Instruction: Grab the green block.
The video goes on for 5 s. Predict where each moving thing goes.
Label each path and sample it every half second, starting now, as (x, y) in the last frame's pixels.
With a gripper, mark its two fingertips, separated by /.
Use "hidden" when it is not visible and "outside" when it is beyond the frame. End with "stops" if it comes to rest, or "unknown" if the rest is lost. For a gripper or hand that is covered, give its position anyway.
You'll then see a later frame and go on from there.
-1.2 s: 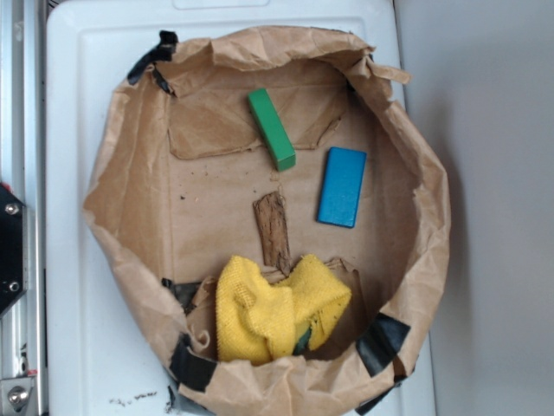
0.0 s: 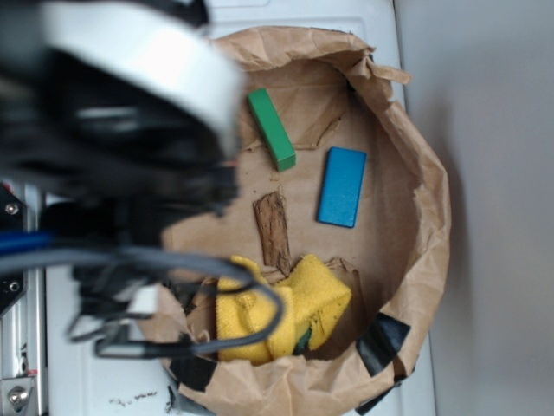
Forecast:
black robot gripper: (117, 182)/(195, 156) (164, 179)/(241, 154) (233, 179)/(306, 155) (250, 172)/(314, 151) (207, 144)/(264, 125) (213, 127)/(268, 109) (256, 131)/(312, 114) (300, 135)/(355, 118) (308, 136)/(363, 120) (264, 132)/(319, 115) (244, 133)/(289, 118)

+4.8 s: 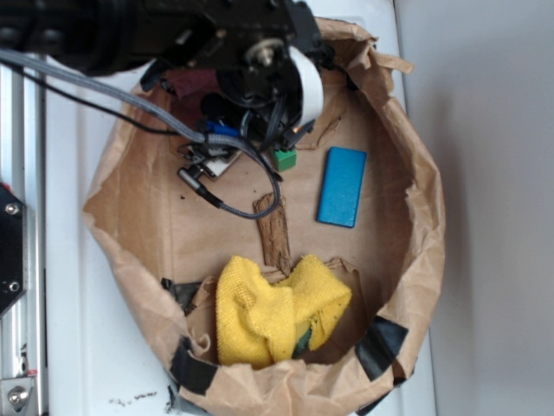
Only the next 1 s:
black robot gripper: (237, 130)/(293, 113) (255, 136)/(284, 127) (250, 140)/(275, 131)

